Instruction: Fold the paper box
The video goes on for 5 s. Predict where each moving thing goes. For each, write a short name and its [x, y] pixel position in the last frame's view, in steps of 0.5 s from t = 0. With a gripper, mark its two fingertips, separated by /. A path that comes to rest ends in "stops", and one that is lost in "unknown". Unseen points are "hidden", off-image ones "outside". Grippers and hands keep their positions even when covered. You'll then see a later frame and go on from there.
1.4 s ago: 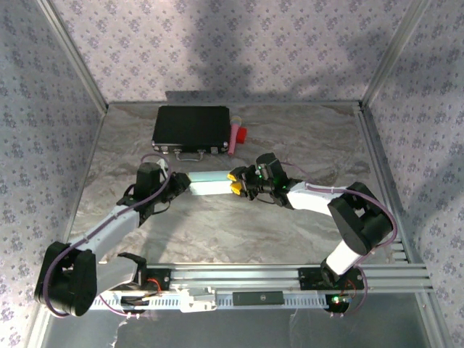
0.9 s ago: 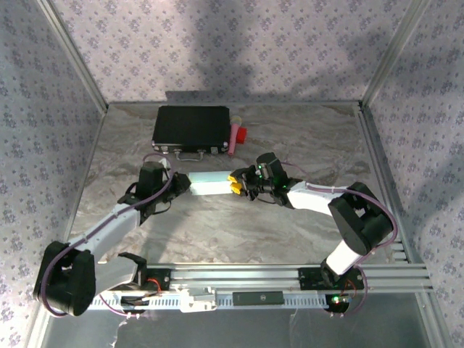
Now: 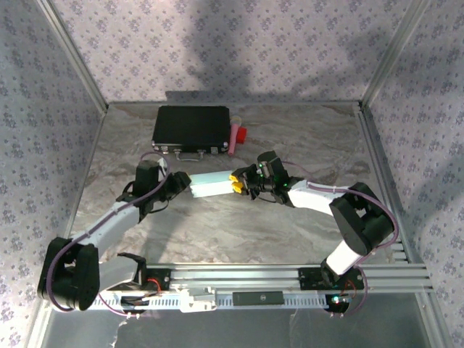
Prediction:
light blue paper box: [212, 184] [213, 184] [218, 186] [218, 186] [218, 186] [223, 189] [230, 195] [232, 198] stops
robot's left gripper: [185, 184]/[190, 179] [190, 182]/[192, 180] [194, 189]/[197, 187] [185, 182]/[191, 179] [181, 183]/[187, 180] [182, 182]/[188, 180] [186, 180]/[191, 178] [179, 178]/[187, 174] [134, 179]/[158, 167] [127, 182]/[154, 177] [134, 172]/[159, 171]
robot's right gripper: [231, 178]/[233, 185] [232, 179]/[234, 185] [240, 178]/[249, 194] [224, 166]/[234, 188] [223, 176]/[229, 192] [233, 183]/[237, 193] [240, 190]/[248, 208] [279, 175]/[294, 195] [324, 179]/[350, 192] [320, 174]/[345, 181] [312, 170]/[337, 173]

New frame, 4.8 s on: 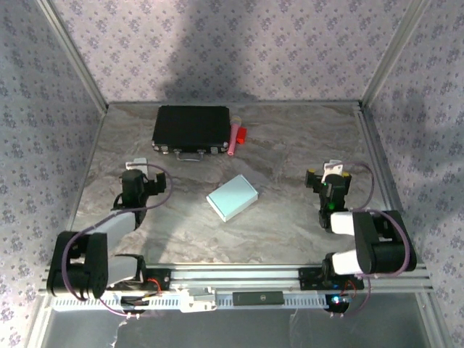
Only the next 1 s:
robot's left gripper: [132, 176]/[158, 174] [135, 173]/[159, 172] [130, 166]/[154, 164]

